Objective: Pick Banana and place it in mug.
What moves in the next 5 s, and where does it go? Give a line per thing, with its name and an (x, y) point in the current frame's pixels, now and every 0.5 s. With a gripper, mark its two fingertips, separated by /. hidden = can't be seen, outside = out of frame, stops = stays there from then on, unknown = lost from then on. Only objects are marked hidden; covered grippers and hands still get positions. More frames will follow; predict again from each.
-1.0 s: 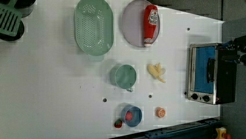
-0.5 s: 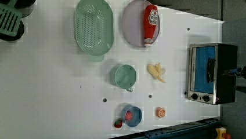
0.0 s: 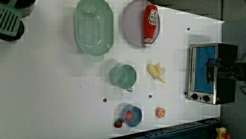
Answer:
yellow peeled toy banana: (156, 72) (156, 72) (157, 72) (158, 75) (161, 72) (172, 68) (193, 66) (194, 70) (153, 78) (141, 73) (129, 75)
black robot gripper: (206, 63)/(218, 75) (169, 75)/(182, 74) (159, 70)/(170, 70) (154, 78)/(161, 78) (156, 77)/(163, 78) (167, 73)/(175, 75) (186, 73)/(194, 76) (185, 77)/(193, 80) (144, 84)/(152, 86) (135, 77)/(144, 79) (130, 75)/(142, 80)

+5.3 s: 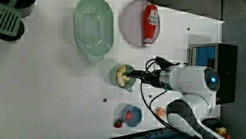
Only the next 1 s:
black robot gripper: (127, 74)/(141, 80) (163, 67)/(178, 77) (234, 58)/(245, 74)

